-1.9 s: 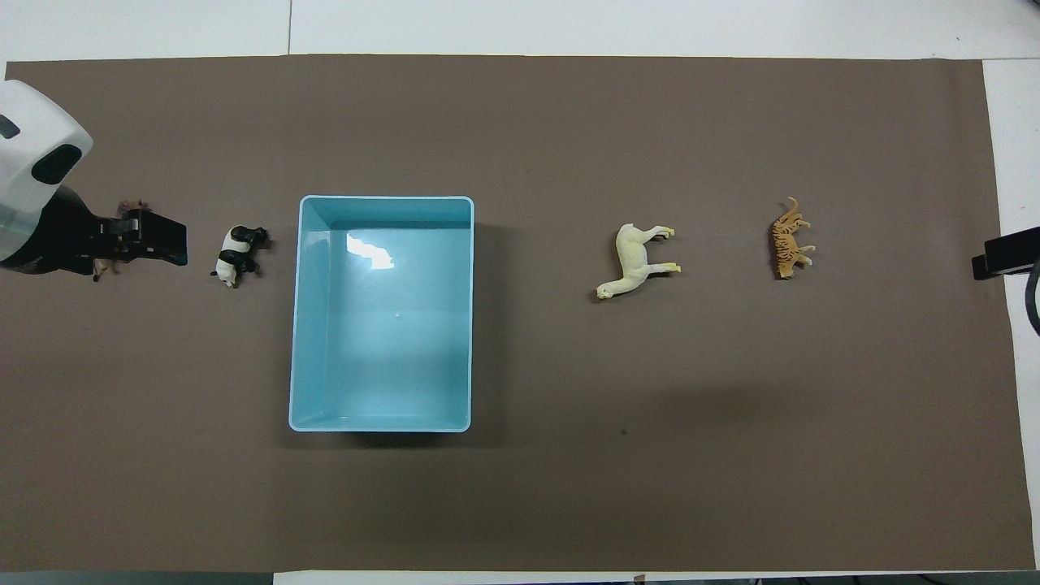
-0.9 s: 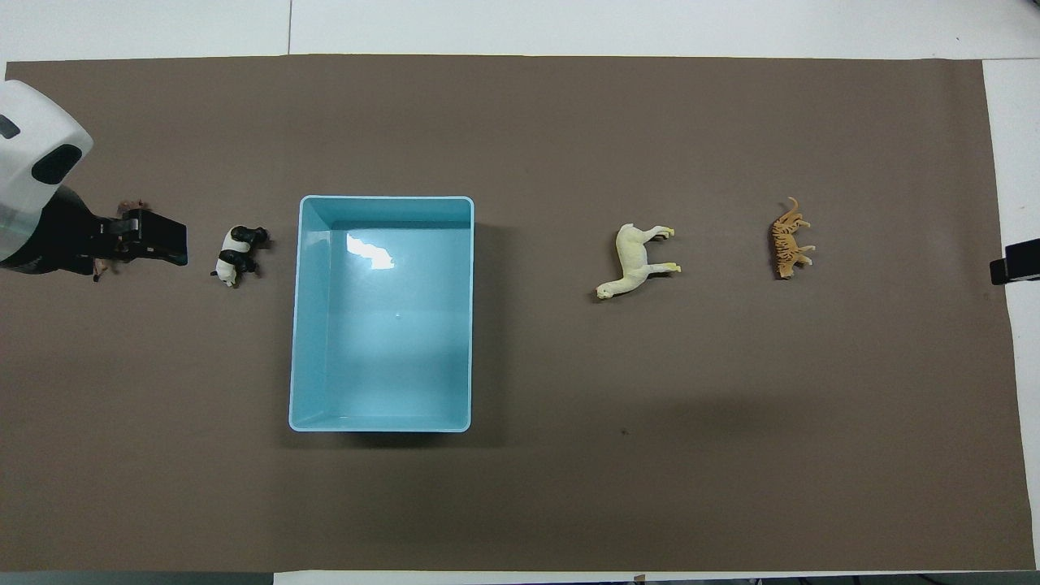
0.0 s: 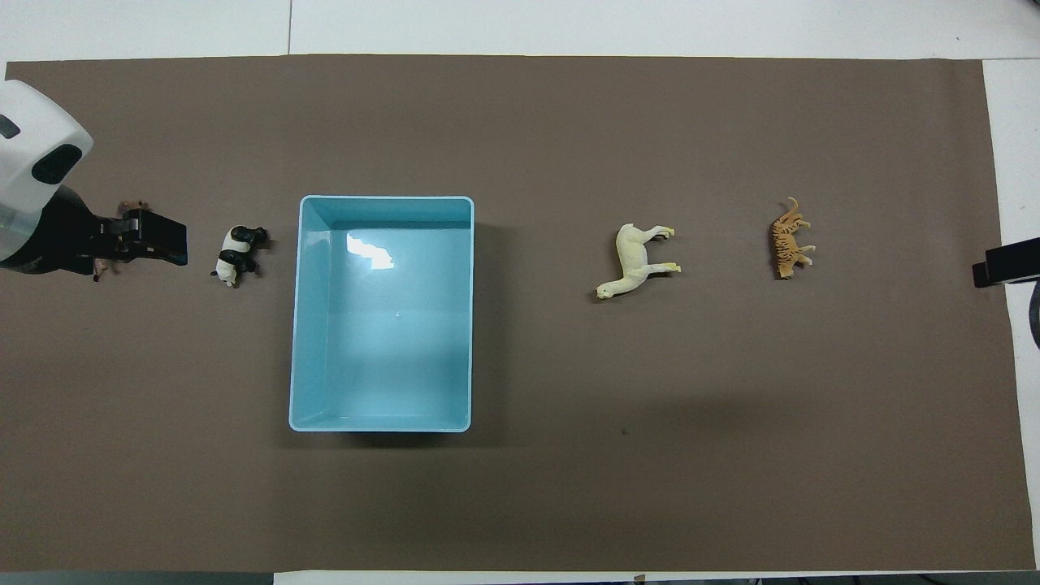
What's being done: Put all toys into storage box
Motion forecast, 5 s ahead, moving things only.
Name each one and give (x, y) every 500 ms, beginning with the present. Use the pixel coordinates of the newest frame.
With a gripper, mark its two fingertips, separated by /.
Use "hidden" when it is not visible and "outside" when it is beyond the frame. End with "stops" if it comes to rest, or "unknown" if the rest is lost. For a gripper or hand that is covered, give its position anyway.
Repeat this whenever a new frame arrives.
black and white toy panda: (239, 255) (239, 255) (239, 255) (239, 255) (239, 255) (239, 255) (213, 240) (199, 219) (336, 271) (368, 285) (367, 284)
orange toy tiger: (790, 242) (790, 242) (790, 242) (790, 242) (790, 242) (790, 242) (798, 238) (810, 229) (866, 192) (866, 179) (503, 288)
robot's left gripper: (179, 254)/(90, 264) (185, 253)/(97, 261) (197, 229)/(121, 229) (243, 219)/(182, 213) (264, 227)/(208, 218) (273, 245)/(219, 236) (252, 237)/(221, 231) (268, 198)/(230, 197) (383, 260)/(342, 261) (307, 224)/(239, 224) (145, 197)/(77, 189)
robot's right gripper: outside/(976, 276) (974, 272)/(897, 273) (879, 248)/(815, 250) (839, 236)/(779, 244) (824, 236)/(768, 245) (817, 238)/(764, 247) (796, 241)/(777, 244) (806, 224)/(786, 227) (868, 189)/(843, 192) (830, 185)/(803, 186) (537, 275)/(510, 268)

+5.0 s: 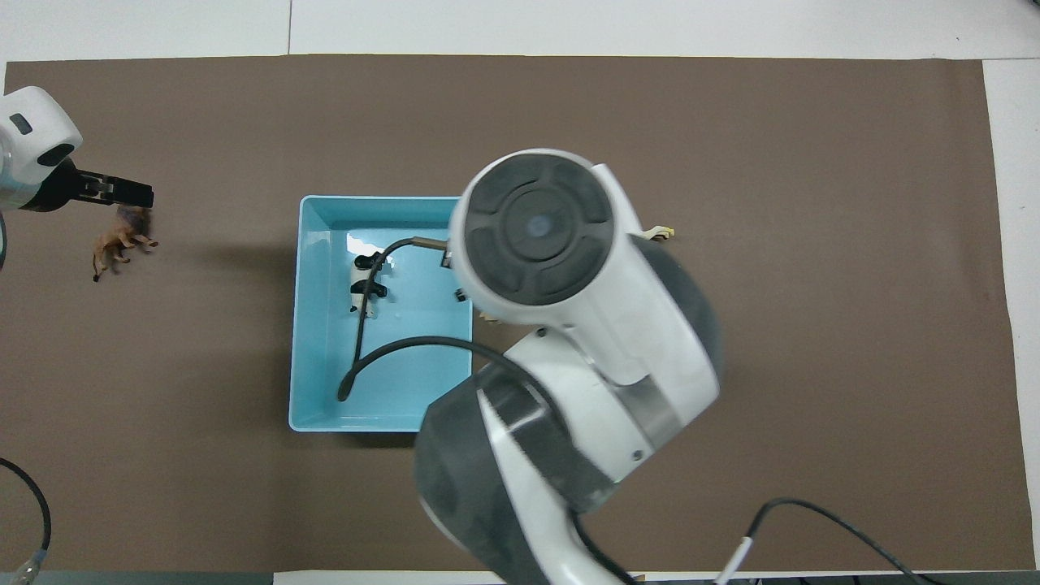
orange toy tiger: (488, 292) hidden hidden (426, 336) (426, 336) (426, 336) (426, 336) (426, 343) (426, 345) (426, 345) hidden
brown toy lion: (123, 237) (123, 237) (123, 237) (123, 237) (122, 237) (120, 225) (289, 260) (401, 302) (411, 307) (411, 307) hidden
cream toy horse: (637, 262) (637, 262) (637, 262) hidden (637, 262) (637, 262) (637, 262) (637, 262) (646, 249) (537, 256) hidden
robot's left gripper: (144, 197)/(76, 188) (122, 214)/(61, 213) (134, 202)/(74, 200) (158, 207)/(105, 204) (146, 206)/(122, 204) (146, 188)/(120, 190) (311, 220)/(284, 231) (399, 252)/(356, 275) (342, 250)/(273, 281) (200, 248)/(119, 265) (145, 290)/(55, 290)
robot's right gripper: (528, 278)/(500, 271) (408, 324)/(386, 317) (436, 345)/(381, 320) (586, 238)/(514, 217) (667, 222)/(604, 210) (681, 252)/(624, 243) (670, 248)/(615, 241) (648, 247)/(614, 244) (650, 234)/(620, 231) (572, 227)/(533, 219) (426, 285)/(390, 275)

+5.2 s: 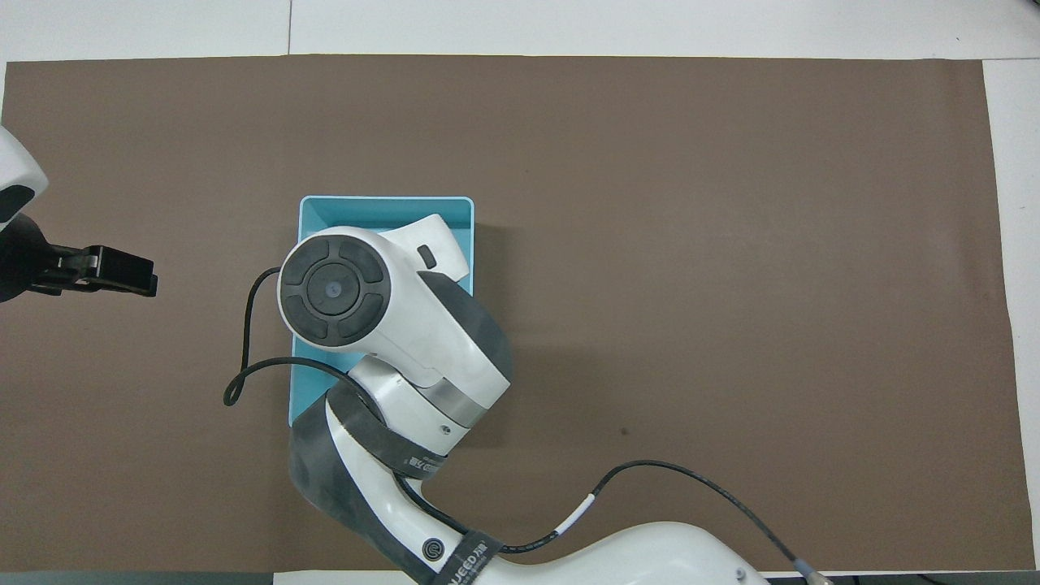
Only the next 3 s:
robot's left gripper: (148, 268)/(60, 268) (164, 253)/(77, 252) (142, 267)/(52, 267) (123, 257)/(32, 258) stops
robot's right gripper: (393, 296)/(360, 287) (406, 314)/(347, 298) (482, 244)/(409, 214) (821, 125)/(737, 127) (1015, 141)/(931, 146) outside/(964, 221) outside/(995, 296)

